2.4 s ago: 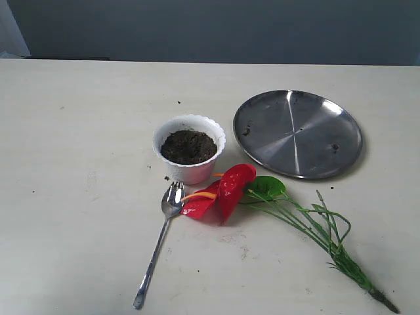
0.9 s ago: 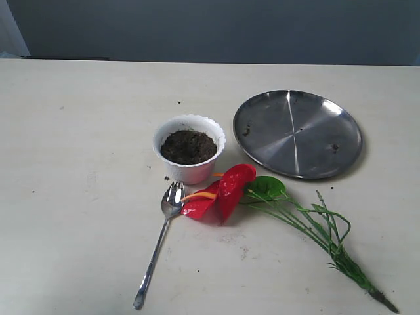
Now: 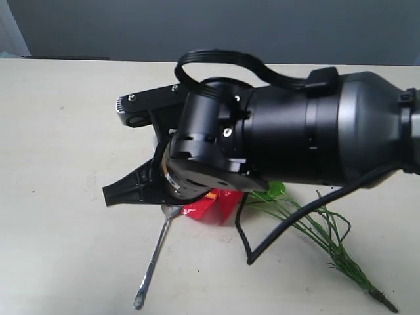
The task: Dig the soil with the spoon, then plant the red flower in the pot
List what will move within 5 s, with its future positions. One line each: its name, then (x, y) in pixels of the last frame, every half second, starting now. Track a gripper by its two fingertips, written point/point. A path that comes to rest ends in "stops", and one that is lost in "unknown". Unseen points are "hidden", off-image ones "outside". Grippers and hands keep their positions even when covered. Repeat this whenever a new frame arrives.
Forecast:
robot's right gripper: (169, 185)/(170, 184) (138, 222)/(170, 216) (131, 239)/(160, 234) (141, 230)/(169, 223) (143, 234)/(171, 227) (145, 238)/(172, 231) (145, 244)/(173, 237) (158, 253)/(160, 252) (135, 225)/(138, 224) (210, 75)/(211, 73) (214, 24)/(213, 21)

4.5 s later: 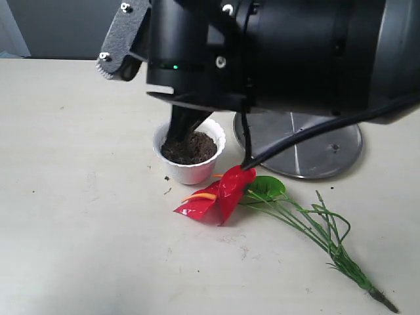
metal spoon: hidden hidden hidden (214, 106) (210, 98) (230, 78) (214, 108) (210, 105) (215, 99) (242, 89) (261, 89)
robot's right gripper: (210, 75)/(211, 73) (214, 24)/(213, 21) (232, 58)/(231, 56) (215, 107)/(214, 106) (214, 96)/(212, 95) (227, 78)/(226, 77) (215, 110)/(213, 109) (212, 107)/(210, 106) (221, 87)/(219, 86) (246, 65)/(246, 63) (267, 83)/(268, 82)

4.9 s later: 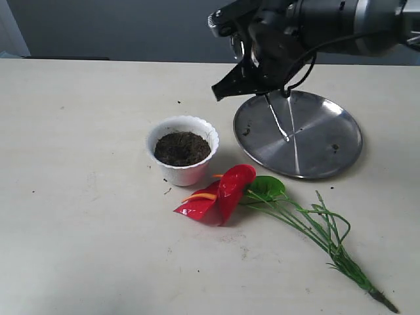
metal spoon: (259, 87) (272, 100) (283, 113) (282, 120) (282, 125) stops
red flower with green stems: (276, 220) (276, 220) (276, 220) (276, 220) (276, 220) (276, 220) (276, 220) (281, 225) (282, 229) (287, 182) (296, 103)
robot's right gripper: (260, 86)/(261, 85) (295, 88)/(297, 87) (283, 115)/(285, 114) (284, 115)/(300, 109) (277, 153)/(294, 147) (254, 184)/(276, 172) (257, 199)/(277, 183) (260, 221)/(279, 207) (271, 231)/(272, 230) (275, 196)/(275, 195) (276, 121)/(277, 121)

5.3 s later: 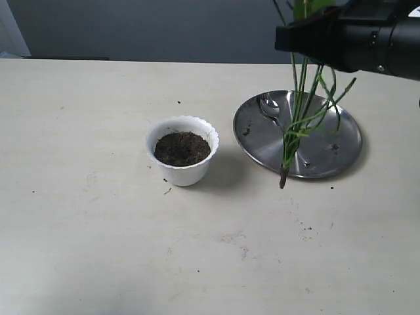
red flower with green stems: (301, 56) (242, 36) (184, 16) (179, 20) (174, 24) (169, 28) (162, 46) (157, 62) stops
robot's right gripper: (292, 29)/(292, 29) outside outside (164, 12)/(165, 12) (162, 18)/(162, 18) (159, 25)/(160, 25) (158, 56)/(159, 56) (161, 69)/(162, 69) (162, 80)/(168, 78) (159, 85)/(172, 80) (158, 83)/(172, 78)

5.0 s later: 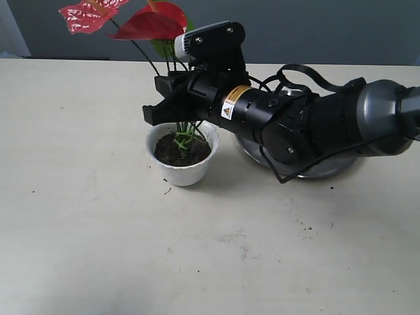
robot's right gripper: (158, 83)/(172, 78) (155, 85)/(183, 74) (158, 33)/(190, 19) (279, 137)/(279, 137) (334, 184)/(334, 184) (366, 173)/(366, 173) outside outside outside stops

